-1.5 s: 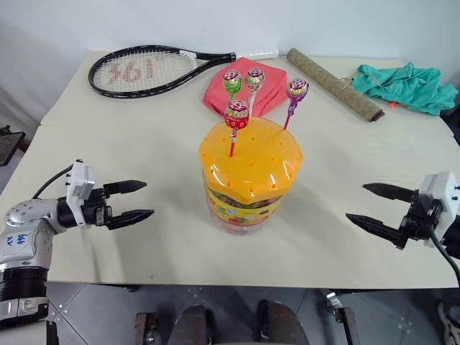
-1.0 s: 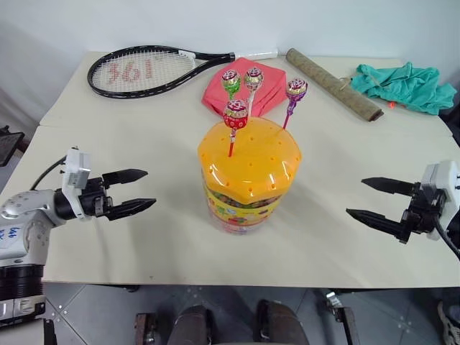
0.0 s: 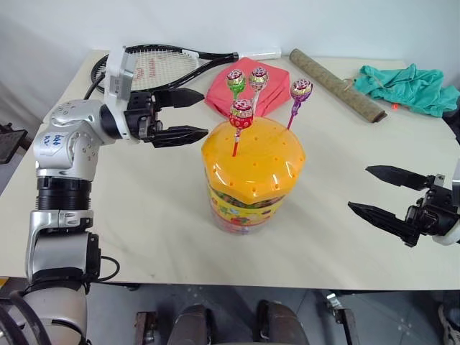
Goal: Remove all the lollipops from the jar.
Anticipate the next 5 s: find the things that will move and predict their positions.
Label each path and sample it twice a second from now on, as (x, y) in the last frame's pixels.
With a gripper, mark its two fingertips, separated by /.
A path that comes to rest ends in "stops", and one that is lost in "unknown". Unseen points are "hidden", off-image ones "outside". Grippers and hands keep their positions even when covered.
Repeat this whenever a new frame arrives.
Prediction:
green lollipop: (236, 92) (236, 85) (237, 78) (206, 72) (129, 108) (94, 172) (97, 170) (97, 170) hidden hidden (97, 170)
red lollipop: (236, 123) (236, 123) (236, 123) (236, 123) (236, 123) (236, 123) (236, 123) (238, 122) (245, 113) (223, 99) (161, 96)
left gripper: (205, 97)/(208, 132) (220, 91)/(223, 114) (236, 86)/(237, 96) (211, 80)/(211, 85) (132, 115)/(132, 119) (99, 174)/(98, 178) (116, 132)/(122, 137) (202, 101)/(206, 139) (251, 119)/(248, 147) (232, 113)/(232, 118) (166, 105)/(166, 109)
right gripper: (365, 169)/(348, 203) (374, 167)/(354, 202) (384, 164)/(359, 200) (386, 154)/(364, 193) (379, 144)/(366, 187) (366, 138)/(354, 176) (364, 140)/(353, 178) (379, 138)/(363, 177) (391, 144)/(370, 182) (396, 144)/(378, 185) (397, 137)/(391, 186)

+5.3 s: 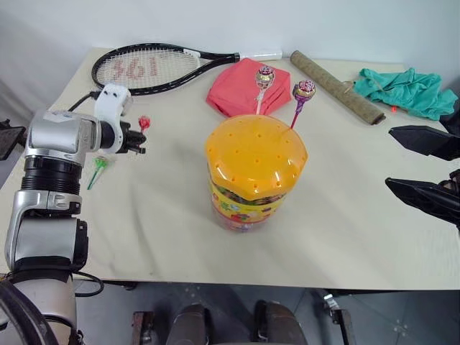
red lollipop: (142, 129) (127, 159) (128, 160) (128, 160) (128, 160) hidden hidden (128, 160) (128, 160) (128, 160) (124, 161)
pale pink lollipop: (263, 86) (263, 86) (263, 86) (263, 86) (263, 86) (270, 61) (230, 47) (117, 97) (39, 183) (53, 192) (56, 198)
left gripper: (146, 137)/(145, 140) (139, 167)/(138, 170) (150, 119)/(162, 133) (176, 73)/(194, 99) (250, 65)/(250, 103) (271, 55)/(271, 71) (240, 51)/(240, 55) (125, 100)/(124, 104) (50, 170)/(49, 174) (98, 131)/(101, 137) (136, 112)/(138, 134)
right gripper: (389, 131)/(385, 180) (378, 130)/(372, 175) (396, 132)/(386, 176) (412, 133)/(399, 177) (420, 132)/(402, 175) (424, 134)/(401, 176) (419, 133)/(398, 174) (403, 127)/(387, 166) (387, 123)/(376, 161) (386, 122)/(374, 160) (351, 112)/(340, 149)

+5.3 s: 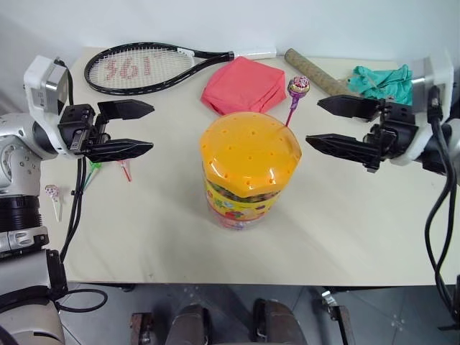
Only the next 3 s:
purple lollipop: (295, 96) (295, 92) (324, 73) (375, 90) (387, 181) (382, 185) (382, 186)
left gripper: (155, 109)/(154, 145) (156, 129)/(151, 166) (159, 133)/(152, 172) (159, 128)/(151, 168) (154, 117)/(145, 160) (154, 133)/(154, 165) (154, 155)/(165, 173)
right gripper: (317, 103)/(305, 138) (288, 101)/(280, 120) (307, 90)/(307, 94) (361, 104)/(361, 108) (381, 188)/(380, 190) (348, 195)/(343, 209) (313, 203)/(301, 229)

